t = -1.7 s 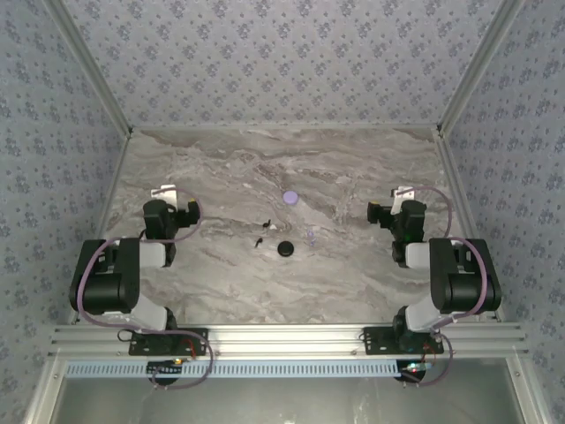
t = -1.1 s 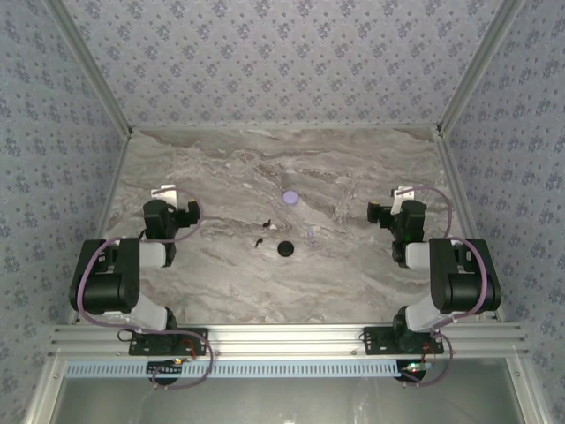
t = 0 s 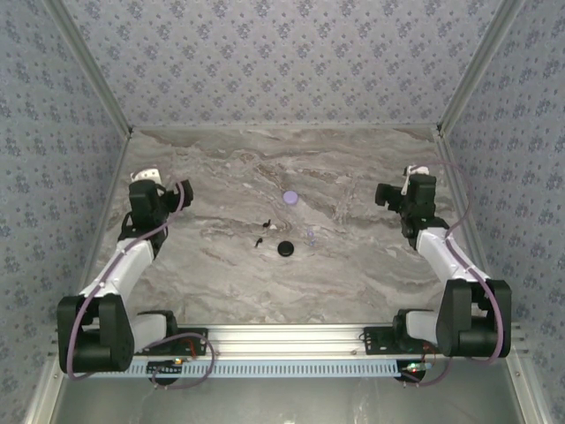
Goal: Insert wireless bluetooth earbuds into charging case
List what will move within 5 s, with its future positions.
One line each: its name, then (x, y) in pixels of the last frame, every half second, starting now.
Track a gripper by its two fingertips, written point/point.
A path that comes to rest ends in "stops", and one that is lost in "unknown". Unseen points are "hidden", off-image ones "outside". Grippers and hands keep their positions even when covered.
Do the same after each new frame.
robot's left gripper: (151, 190)/(182, 182) (203, 178)/(230, 177) (262, 178)/(274, 177) (281, 180)/(286, 180) (281, 189)/(285, 188) (277, 196)/(280, 196) (275, 201)/(279, 201) (275, 184)/(277, 184) (283, 187)/(284, 187) (281, 193)/(281, 193) (276, 199)/(277, 199)
robot's right gripper: (383, 189)/(414, 194) (351, 197)/(378, 200) (315, 201)/(328, 202) (299, 204)/(304, 205) (296, 204)/(300, 205) (297, 202)/(301, 203) (297, 201)/(301, 202) (300, 205)/(304, 205) (296, 205)/(298, 206) stops

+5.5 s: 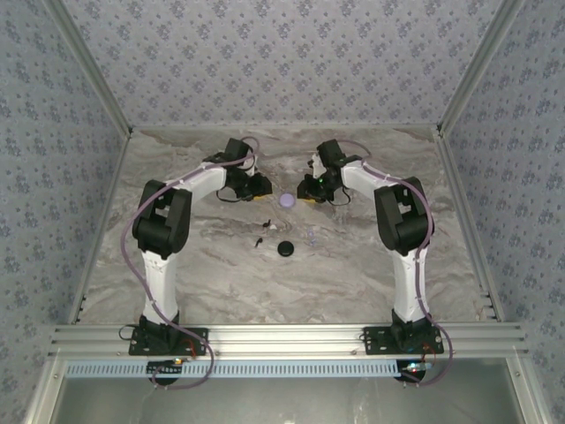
purple round charging case: (287, 201) (286, 201) (286, 201) (286, 201) (287, 201) (287, 200) (287, 200) (288, 200) (280, 184) (280, 168) (289, 170)
robot's left gripper: (265, 195)/(272, 192) (271, 191)/(279, 187) (275, 200)/(283, 196) (278, 201)/(286, 197) (282, 200)/(289, 196) (284, 199)/(289, 196) (285, 199)/(291, 195) (288, 198)/(291, 196) (279, 190)/(282, 188) (278, 165)/(281, 164) (290, 171)/(291, 172)
robot's right gripper: (298, 198)/(303, 200) (292, 196)/(297, 198) (291, 200)/(297, 202) (292, 200)/(297, 202) (292, 200)/(297, 202) (293, 199)/(297, 202) (292, 199)/(296, 201) (293, 199)/(296, 200) (305, 193)/(311, 195) (310, 171)/(317, 172) (300, 173)/(304, 172)

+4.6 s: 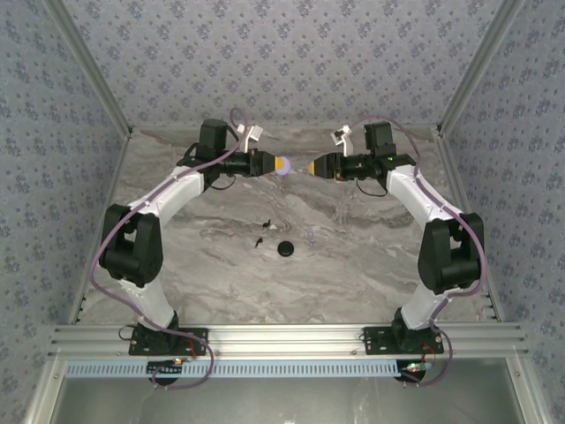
purple round charging case: (282, 165) (290, 172) (294, 174) (294, 170) (293, 164) (294, 163) (294, 164) (293, 166) (294, 170) (296, 173) (298, 177)
robot's left gripper: (280, 164)/(282, 163) (290, 172)/(292, 172) (293, 171)/(294, 172) (291, 168)/(295, 170) (287, 165)/(293, 166) (291, 165)/(295, 165) (292, 165)/(294, 166) (291, 166)/(293, 167) (294, 169)/(296, 173) (296, 174)/(298, 178) (296, 179)/(298, 182)
robot's right gripper: (309, 170)/(316, 171) (299, 171)/(303, 170) (296, 174)/(298, 173) (298, 171)/(299, 170) (298, 164)/(299, 164) (296, 163)/(297, 163) (296, 163)/(298, 163) (303, 171)/(310, 169) (301, 179)/(309, 176) (302, 178)/(311, 174) (304, 174)/(314, 171)

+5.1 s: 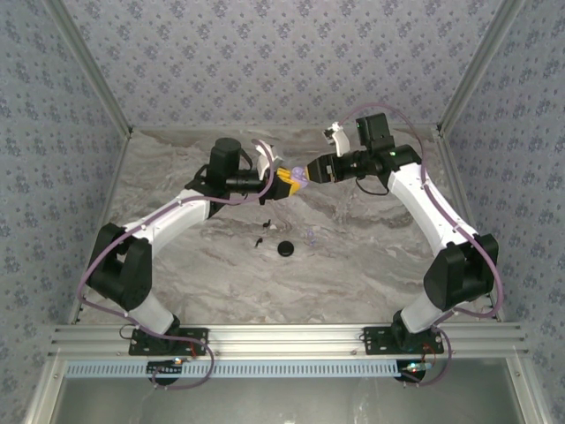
purple round charging case: (298, 178) (293, 180) (287, 186) (284, 193) stops
robot's left gripper: (297, 179)/(299, 183) (294, 178)/(296, 182) (285, 187)/(287, 191) (282, 195)/(284, 199) stops
robot's right gripper: (305, 174)/(315, 171) (311, 172)/(321, 170) (319, 200)/(329, 199) (306, 227)/(314, 226) (305, 233)/(314, 231) (305, 237)/(313, 235) (309, 236)/(314, 234) (320, 222)/(326, 221) (318, 222)/(328, 220) (321, 212)/(326, 212) (325, 213)/(326, 213)

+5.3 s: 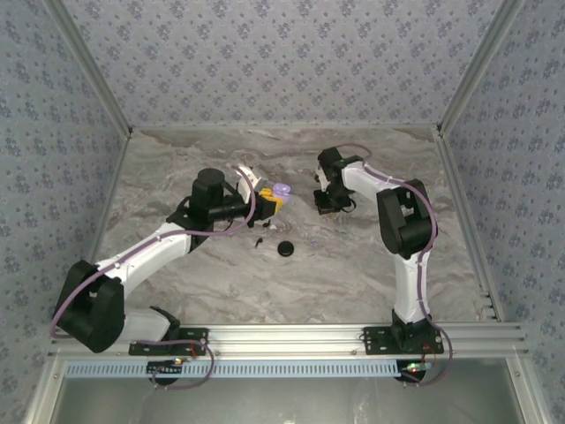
robot's right gripper: (322, 214)/(323, 214) (316, 219)/(317, 218) (314, 224)/(317, 223) (316, 215)/(320, 214) (323, 229)/(325, 229) (324, 229)/(326, 229) (323, 224)/(325, 224) (320, 220)/(326, 219) (316, 214)/(326, 215) (314, 218)/(324, 218) (314, 220)/(322, 221)

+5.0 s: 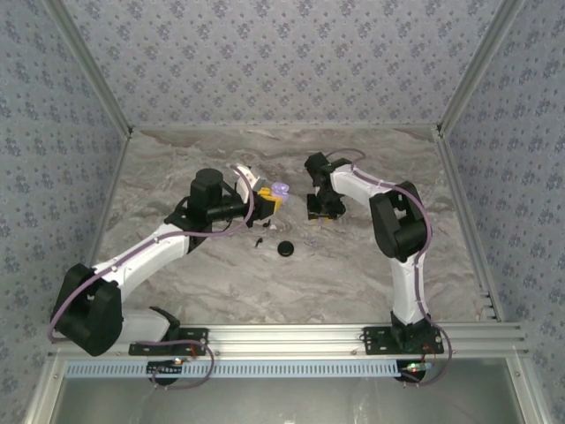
purple round charging case: (279, 193) (279, 193) (278, 193) (276, 195) (275, 195) (277, 195) (285, 197) (291, 196) (294, 192) stops
robot's left gripper: (277, 194)/(280, 198) (277, 194)/(280, 198) (277, 194)/(280, 198) (274, 198)/(277, 202) (274, 196)/(278, 199) (277, 197)/(280, 199) (283, 200)/(287, 202) (291, 196)/(294, 198) (294, 195)/(298, 197) (295, 191)/(298, 192) (297, 191)/(300, 192)
robot's right gripper: (313, 220)/(322, 221) (315, 221)/(322, 221) (316, 221)/(322, 221) (315, 222)/(321, 221) (313, 213)/(318, 212) (310, 191)/(315, 190) (304, 181)/(310, 179) (297, 180)/(302, 178) stops

